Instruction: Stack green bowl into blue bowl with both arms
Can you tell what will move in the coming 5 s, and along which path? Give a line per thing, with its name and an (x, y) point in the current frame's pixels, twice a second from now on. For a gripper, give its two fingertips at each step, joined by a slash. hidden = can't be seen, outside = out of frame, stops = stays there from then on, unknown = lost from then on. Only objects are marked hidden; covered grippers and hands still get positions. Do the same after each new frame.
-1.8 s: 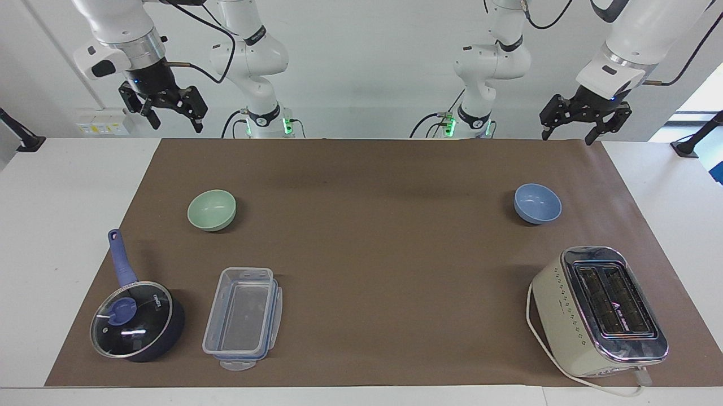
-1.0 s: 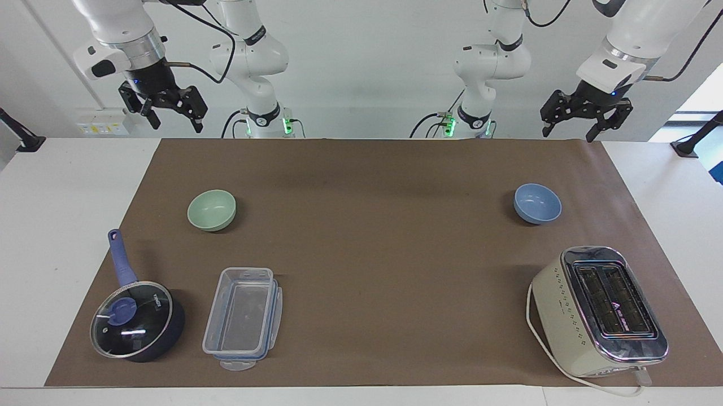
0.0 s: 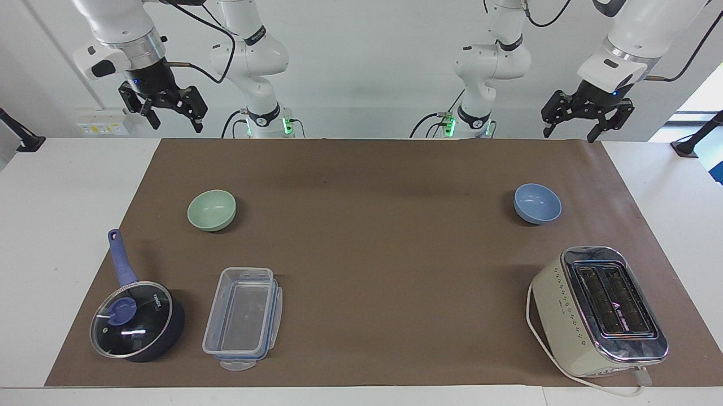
robot's left gripper: (549, 135)/(590, 139) (554, 135)/(595, 139) (554, 136)/(595, 140) (554, 136)/(595, 140) (554, 136)/(595, 140) (554, 136)/(595, 140) (554, 136)/(595, 140) (560, 153)/(597, 160) (563, 175)/(593, 186) (560, 189)/(585, 202) (553, 202)/(576, 214)

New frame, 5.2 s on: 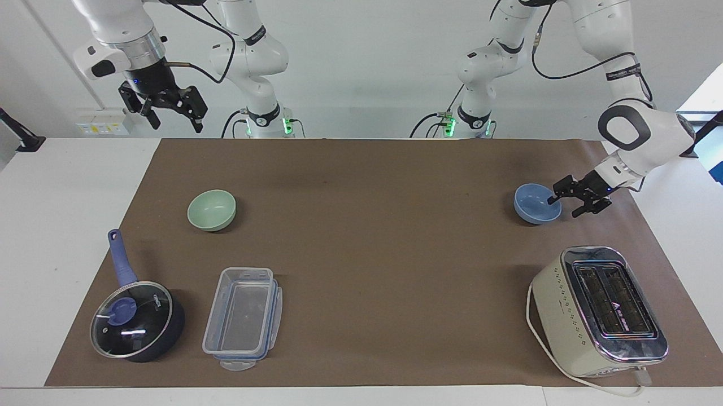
blue bowl: (538, 204) (538, 204) (540, 203) (536, 196) (490, 200) (433, 203) (392, 203) (381, 204) stops
robot's left gripper: (551, 204)/(574, 215) (556, 211)/(562, 214) (560, 212)/(561, 212) (559, 205)/(560, 205) (513, 207)/(515, 207) (455, 207)/(457, 207) (408, 203)/(410, 203) (401, 205)/(402, 205) (395, 204)/(410, 206) (434, 205)/(466, 209) (510, 178)/(549, 183)

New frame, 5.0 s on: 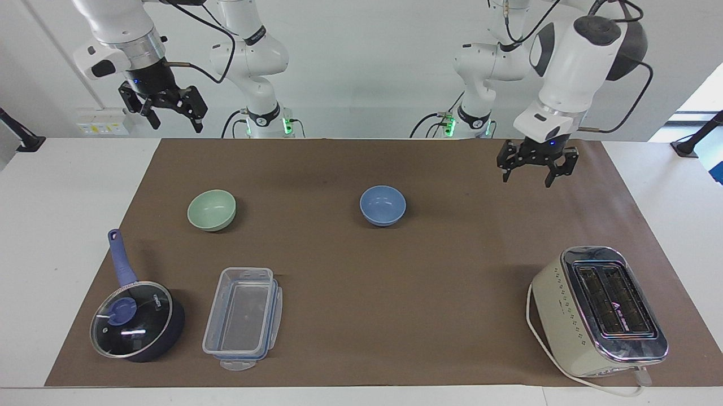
green bowl: (211, 210) (211, 210) (211, 210) (211, 210) (211, 210) (211, 210) (211, 210) (214, 209) (225, 203) (275, 197) (342, 189)
robot's left gripper: (510, 178)/(549, 183) (547, 142)/(590, 147) stops
robot's right gripper: (159, 126)/(198, 130) (158, 134)/(199, 136) (161, 182)/(199, 180) (169, 211)/(201, 206) (174, 212)/(205, 207) (177, 213)/(203, 208) (184, 215)/(203, 212) (193, 214)/(195, 214) (198, 210)/(200, 210) (244, 206)/(246, 206) (319, 192)/(321, 192)

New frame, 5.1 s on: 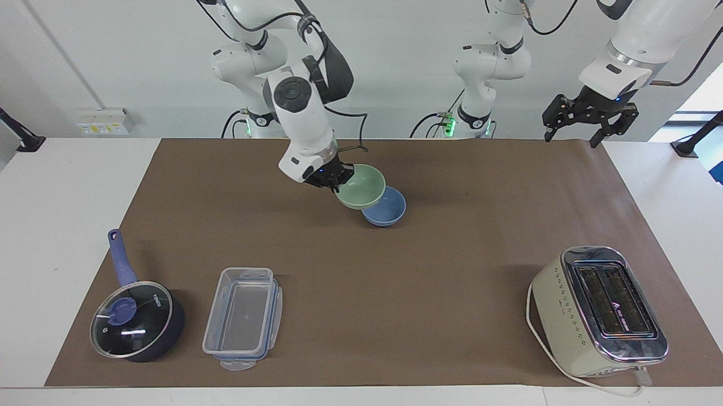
green bowl: (360, 187) (391, 194) (389, 198) (388, 200) stops
robot's right gripper: (337, 191)/(339, 190) (368, 197)/(370, 197) (364, 200)/(366, 200) (365, 202)/(366, 202) (363, 203)/(365, 203) (363, 204)/(365, 204) (363, 204)/(364, 204) (363, 203)/(365, 202) (356, 203)/(370, 201) (334, 202)/(366, 200) (270, 201)/(306, 203)

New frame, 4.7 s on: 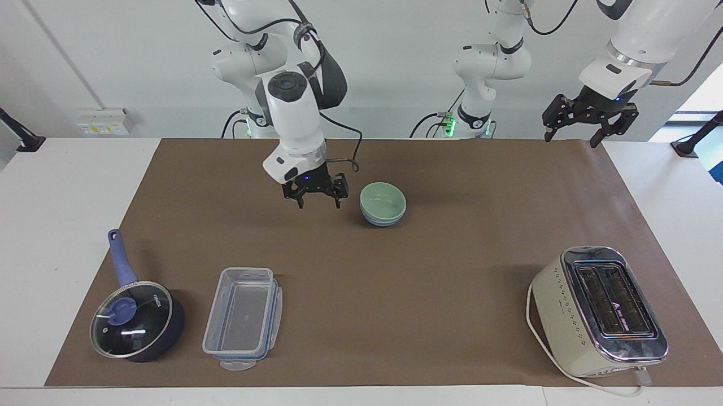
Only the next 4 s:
robot's right gripper: (303, 206)/(337, 206) (243, 187)/(279, 190) (189, 146)/(226, 151) (149, 136)/(187, 140) (150, 130)/(189, 133) stops

